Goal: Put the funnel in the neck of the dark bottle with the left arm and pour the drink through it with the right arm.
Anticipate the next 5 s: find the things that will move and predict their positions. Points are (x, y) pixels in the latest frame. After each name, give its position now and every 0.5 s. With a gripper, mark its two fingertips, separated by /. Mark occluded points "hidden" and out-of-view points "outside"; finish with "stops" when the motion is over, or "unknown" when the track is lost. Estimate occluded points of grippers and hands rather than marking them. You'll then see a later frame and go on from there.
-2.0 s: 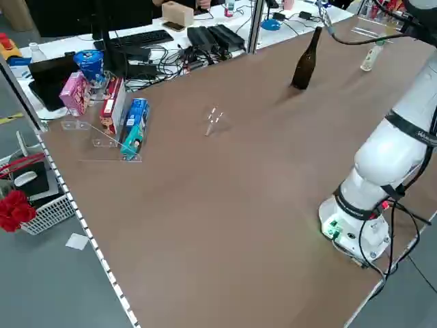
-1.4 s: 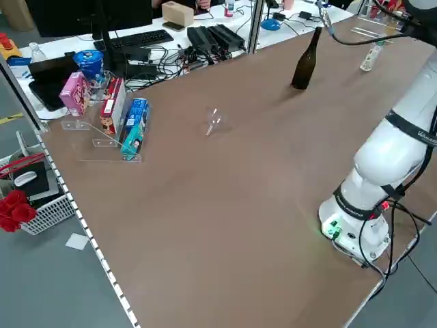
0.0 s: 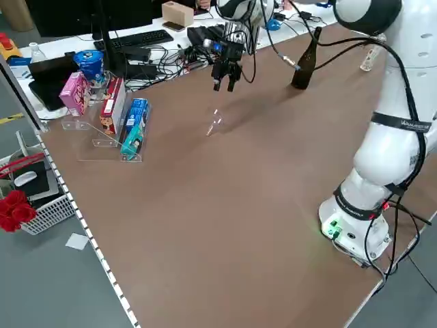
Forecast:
clear plastic funnel: (215, 120) (215, 120) (215, 120) (216, 120) (224, 109) (244, 79) (263, 50) (287, 28) (318, 17) (343, 8) (338, 6)
left gripper: (216, 90)/(230, 91) (212, 99)/(224, 101) (210, 107)/(218, 110) (210, 110)/(215, 112) (217, 101)/(221, 103) (235, 74)/(238, 76) (252, 47)/(255, 49) (276, 26)/(278, 28) (307, 14)/(310, 15) (332, 4)/(334, 5) (327, 4)/(330, 5)

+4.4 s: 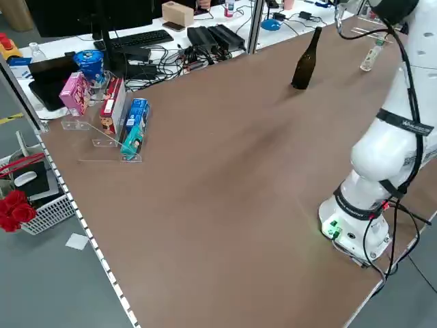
clear plastic funnel: (343, 8) (339, 7) (335, 5) (332, 6) (329, 9) (328, 11) (327, 12) stops
left gripper: (333, 4)/(335, 5) (328, 4)/(331, 5) (324, 4)/(327, 5) (321, 6)/(324, 7) (318, 10)/(321, 11) (317, 13)/(319, 14) (315, 15)/(318, 16) (314, 16)/(317, 17) (309, 14)/(313, 16) (302, 9)/(307, 12) (293, 7)/(299, 11)
right gripper: outside outside outside outside (372, 38)/(386, 44) (371, 40)/(385, 47) (368, 45)/(383, 52) (366, 50)/(380, 57) (366, 53)/(379, 59) stops

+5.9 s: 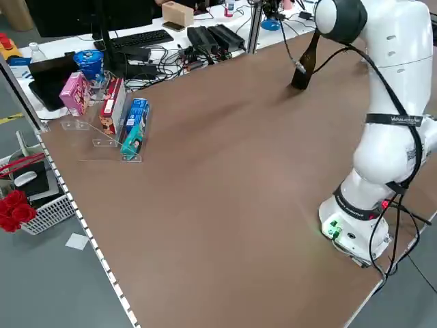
left gripper: (268, 16)/(277, 20) (268, 16)/(278, 20) (271, 20)/(281, 24) (279, 29)/(288, 33) (285, 36)/(295, 40) (291, 42)/(300, 47) stops
right gripper: (372, 46)/(382, 52) (370, 37)/(380, 42) (366, 27)/(375, 32) (359, 17)/(368, 23) (355, 13)/(363, 19) (351, 10)/(359, 16) (350, 9)/(359, 15) stops

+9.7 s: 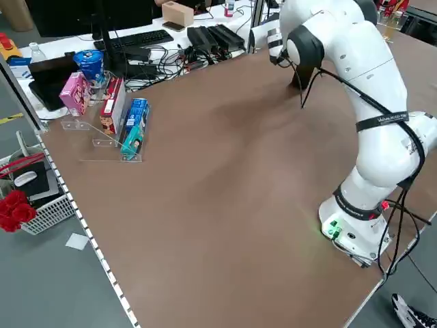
left gripper: (292, 44)/(301, 49) (292, 44)/(301, 49) (291, 43)/(300, 47) (290, 41)/(299, 45) (279, 40)/(288, 43) (265, 39)/(275, 41) (254, 36)/(265, 37) (253, 27)/(266, 26) (252, 18)/(268, 15) (249, 16)/(268, 12) (244, 17)/(266, 12)
right gripper: (348, 7)/(356, 12) (348, 7)/(356, 12) (348, 7)/(356, 12) (348, 7)/(356, 12) (348, 9)/(357, 14) (349, 11)/(357, 16) (349, 14)/(358, 19) (351, 20)/(360, 25) (354, 26)/(363, 32) (359, 38)/(369, 43) (366, 50)/(375, 56)

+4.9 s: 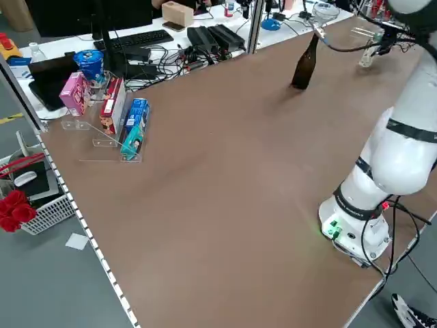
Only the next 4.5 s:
left gripper: (246, 18)/(267, 14) (239, 12)/(261, 7) stops
right gripper: (365, 50)/(375, 55) (367, 52)/(377, 58) (367, 54)/(377, 59) (366, 55)/(377, 60) (369, 51)/(380, 56) (374, 43)/(386, 49) (379, 35)/(392, 42) outside outside outside

